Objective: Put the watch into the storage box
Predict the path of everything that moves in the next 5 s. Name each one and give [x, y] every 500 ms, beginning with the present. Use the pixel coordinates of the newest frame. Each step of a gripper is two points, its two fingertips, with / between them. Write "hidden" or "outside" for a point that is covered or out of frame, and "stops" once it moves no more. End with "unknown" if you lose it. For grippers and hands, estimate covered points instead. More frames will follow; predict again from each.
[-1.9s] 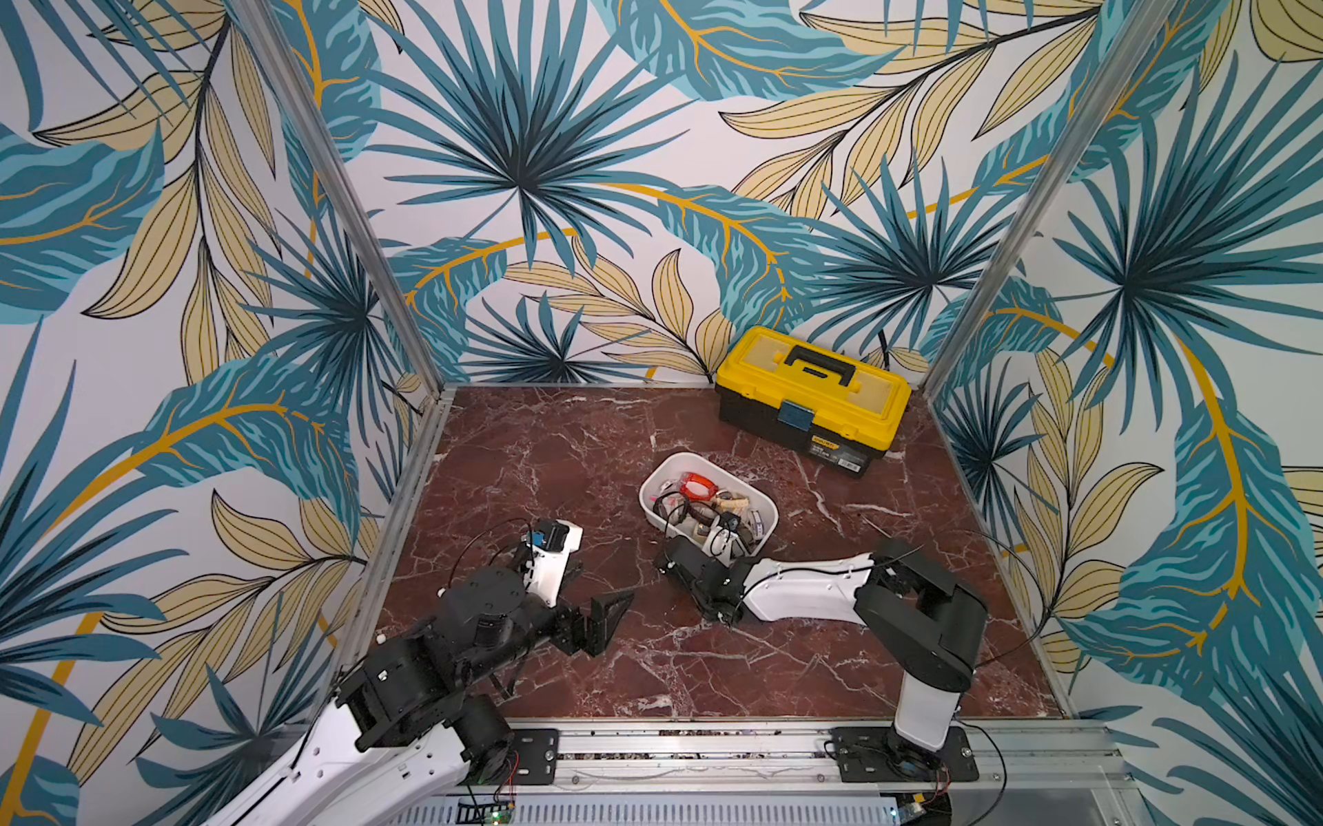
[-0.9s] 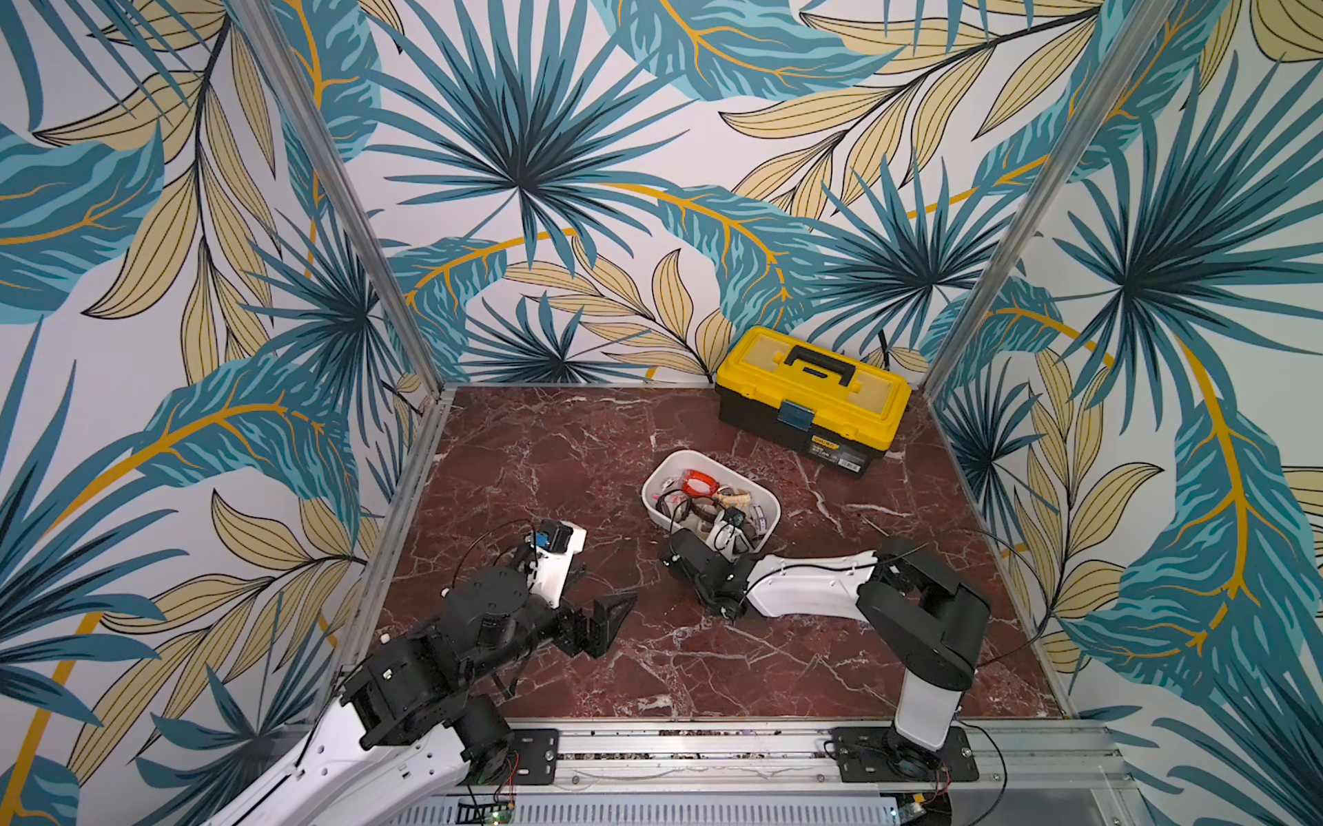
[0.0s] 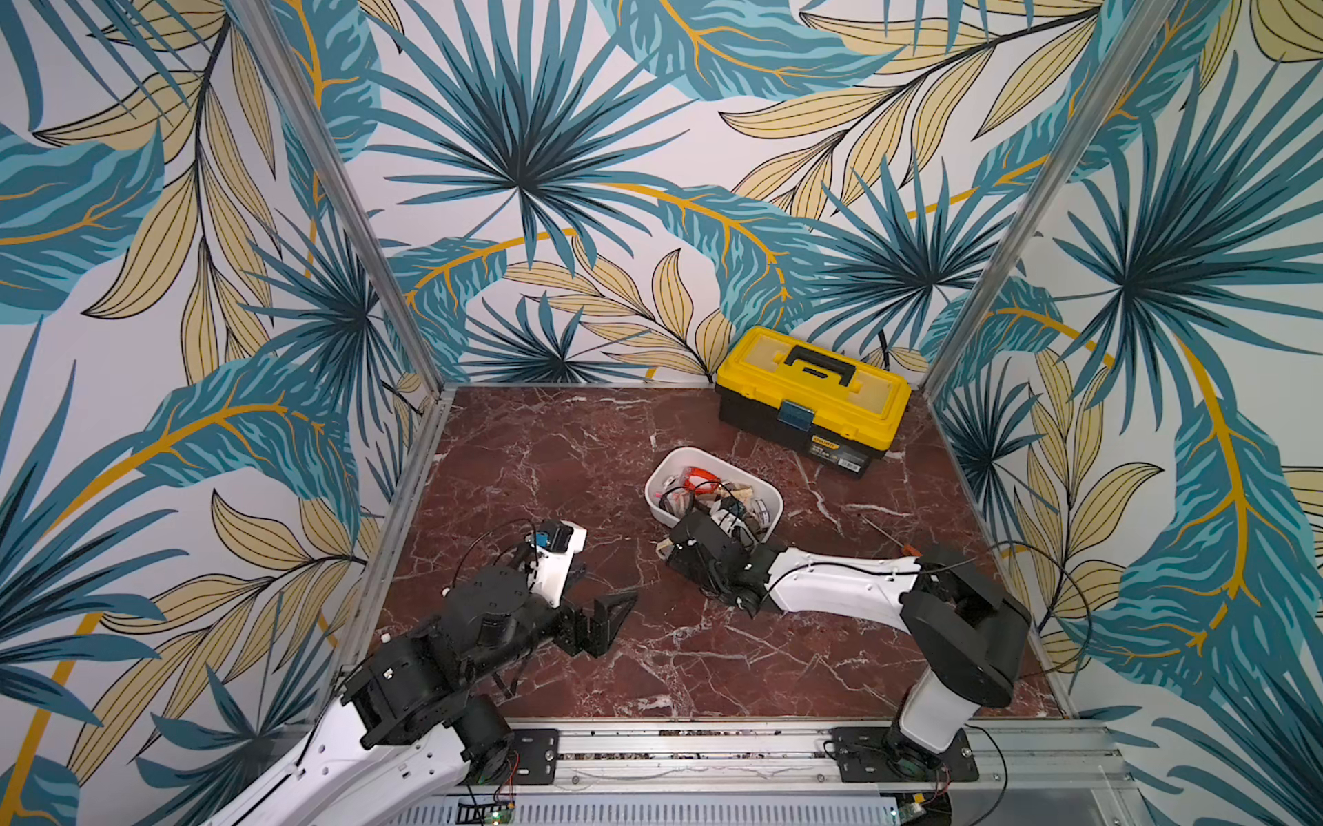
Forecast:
beige watch: [668, 547] [674, 515] [680, 498] [684, 498] [693, 502] stops
right gripper: [666, 551]/[674, 533] [682, 519]/[690, 503] [690, 501]/[698, 486] [690, 498]/[697, 484] [703, 500]/[705, 483] [708, 497]/[713, 475] [701, 479]/[715, 482] [693, 480]/[714, 490] [701, 478]/[720, 488] [714, 475]/[730, 486] [709, 469]/[727, 482]

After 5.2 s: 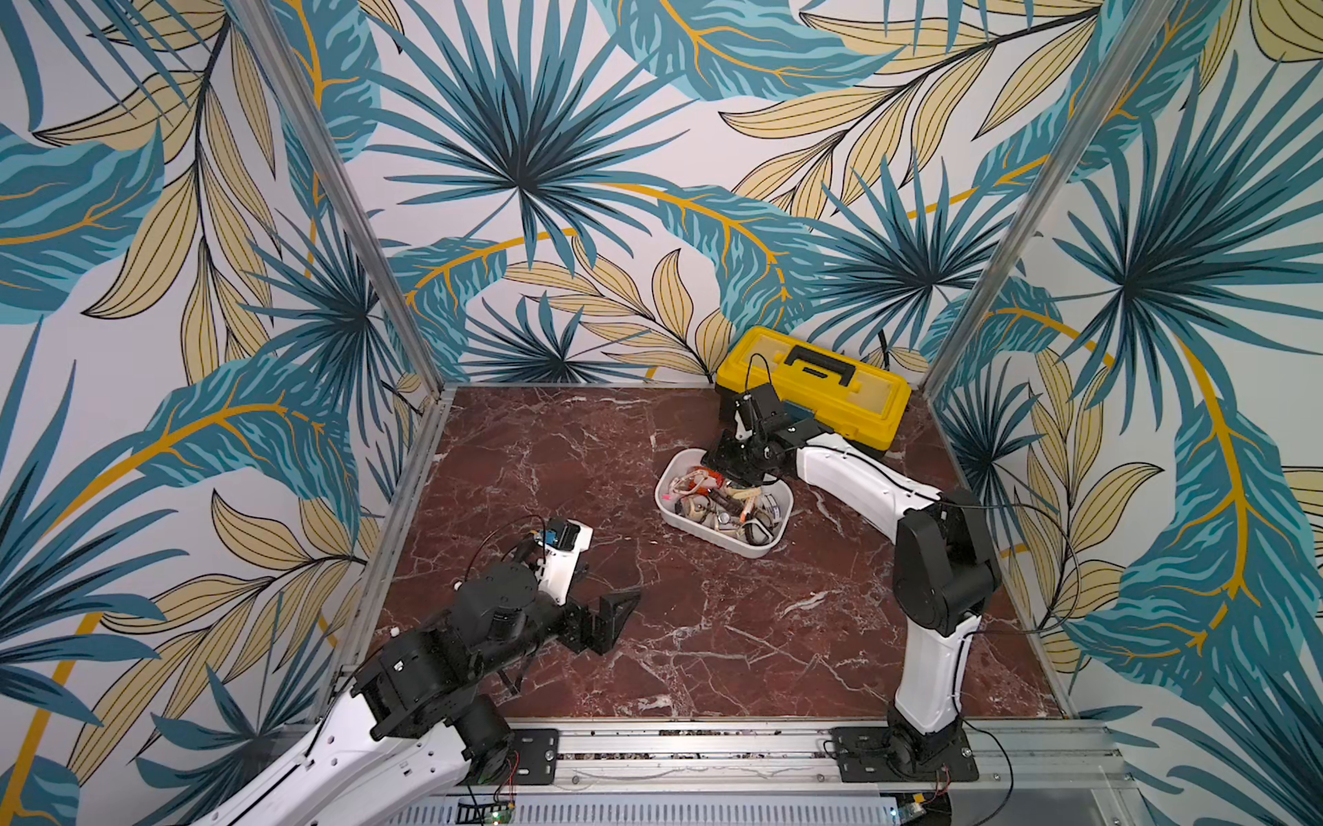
left gripper: [641, 591]/[633, 605] [641, 589]/[633, 603] [641, 589]/[633, 603] [641, 589]/[633, 603] [641, 588]/[633, 602] [641, 586]/[633, 601] [641, 586]/[633, 601] [641, 586]/[633, 601] [641, 586]/[633, 601] [635, 573]/[629, 588] [591, 511]/[595, 529]
right gripper: [707, 467]/[726, 481] [693, 467]/[712, 476] [689, 478]/[709, 484] [686, 480]/[707, 486] [689, 484]/[712, 489] [697, 482]/[723, 487] [708, 473]/[732, 483] [715, 475]/[736, 487] [719, 470]/[738, 484] [738, 478]/[749, 479] [788, 518]/[791, 495]

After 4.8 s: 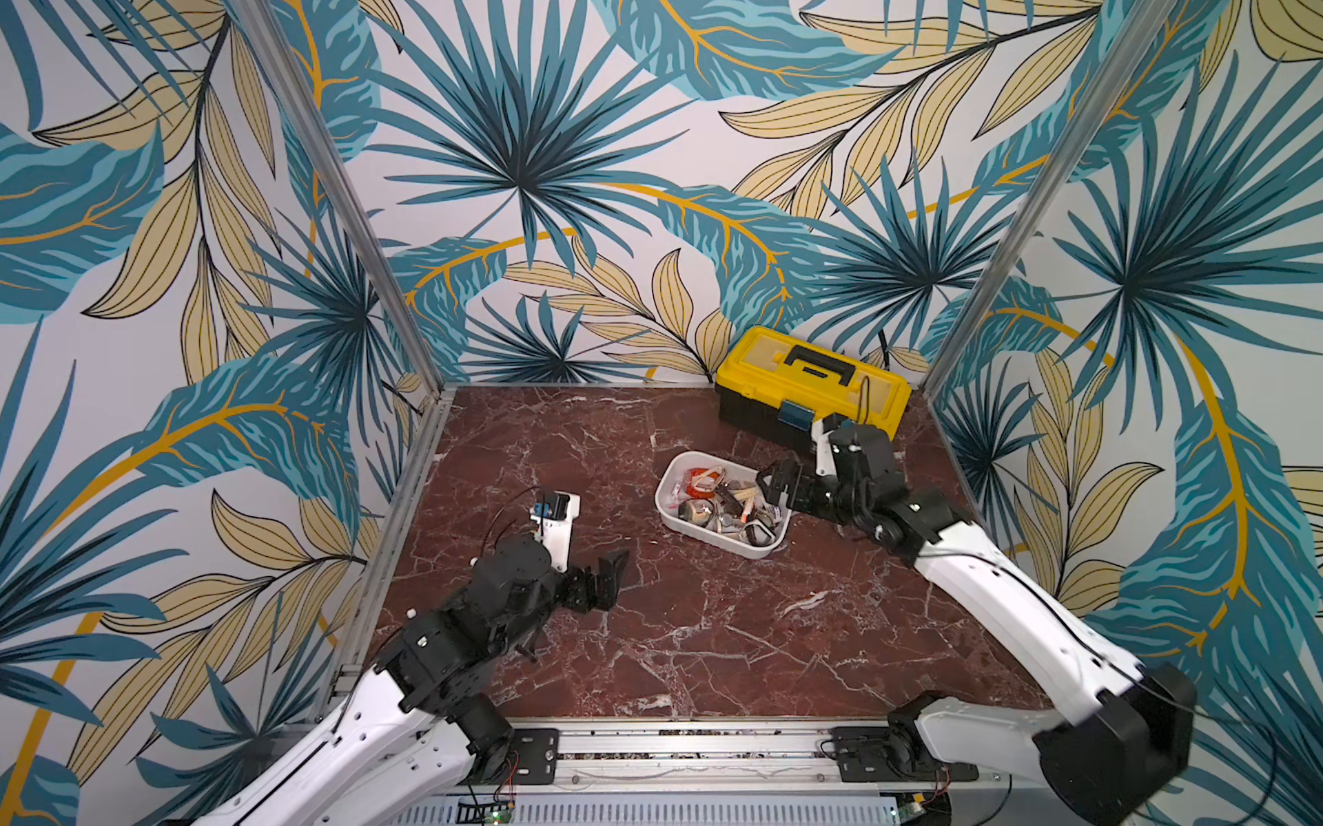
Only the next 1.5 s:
left gripper: [626, 549]/[622, 566] [525, 472]/[556, 485] [464, 498]/[542, 493] [473, 514]/[550, 514]
right gripper: [765, 498]/[761, 475] [813, 532]/[842, 514] [804, 501]/[886, 500] [810, 500]/[895, 496]

